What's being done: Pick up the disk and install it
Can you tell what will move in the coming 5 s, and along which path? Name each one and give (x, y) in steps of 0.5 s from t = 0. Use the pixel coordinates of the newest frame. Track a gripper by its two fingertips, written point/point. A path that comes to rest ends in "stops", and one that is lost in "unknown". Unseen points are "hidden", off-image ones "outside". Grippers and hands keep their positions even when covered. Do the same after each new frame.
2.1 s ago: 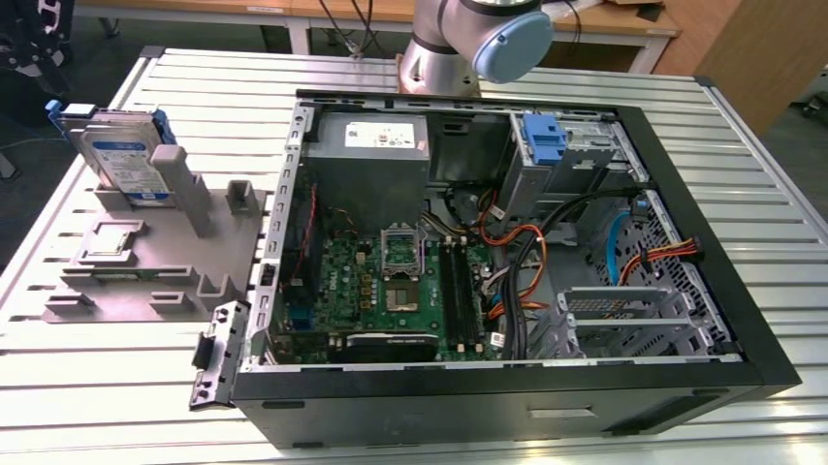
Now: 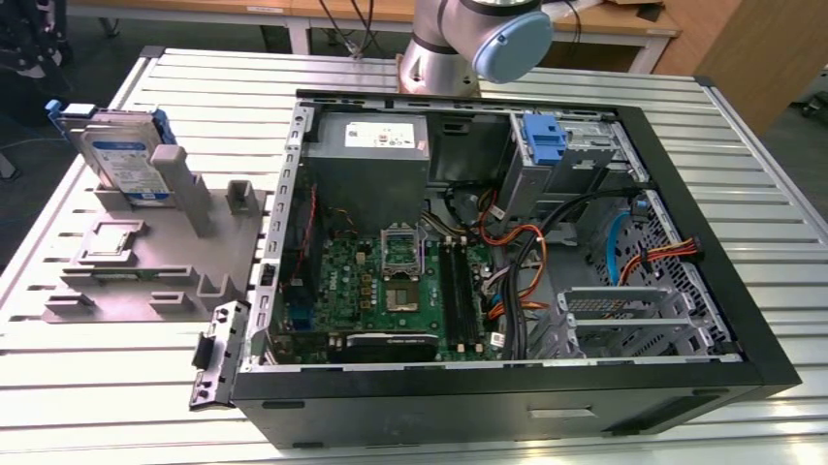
gripper: (62, 97)/(62, 97) (62, 98)/(62, 98) (68, 100)/(68, 101) (69, 101)/(69, 101) (69, 101)/(69, 101) (69, 101)/(69, 101) (73, 97)/(65, 105) (75, 95)/(63, 107) (82, 93)/(60, 116) (85, 96)/(61, 123) (85, 96)/(62, 123)

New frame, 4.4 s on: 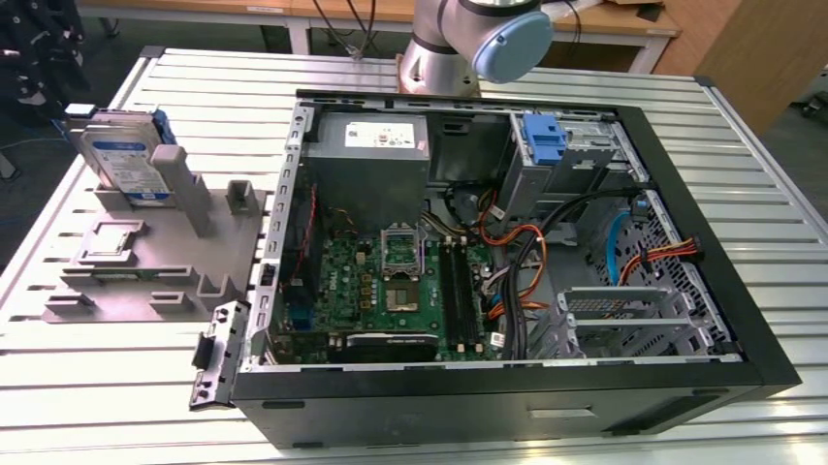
gripper: (84, 95)/(61, 122) (85, 96)/(62, 123) (84, 97)/(64, 124) (88, 98)/(68, 124) (87, 100)/(68, 127) (86, 103)/(67, 130) (90, 107)/(72, 134) (93, 113)/(76, 140) stops

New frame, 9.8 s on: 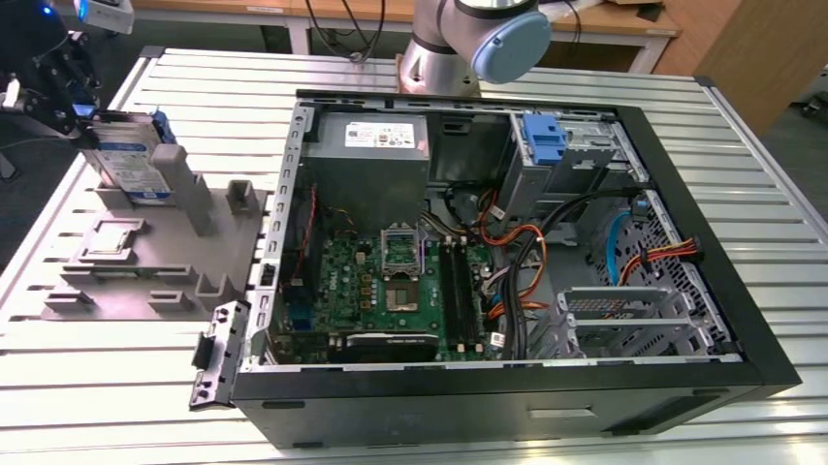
hard disk in blue caddy: (126, 156) (126, 156) (126, 156) (126, 156) (125, 153) (124, 150) (123, 148) (122, 146) stops
gripper: (101, 133)/(90, 150) (100, 134)/(91, 150) (100, 134)/(91, 150) (100, 133)/(90, 149) (98, 130)/(88, 146) (95, 126)/(85, 142) (94, 124)/(84, 140) (92, 121)/(82, 138) (91, 119)/(80, 135) stops

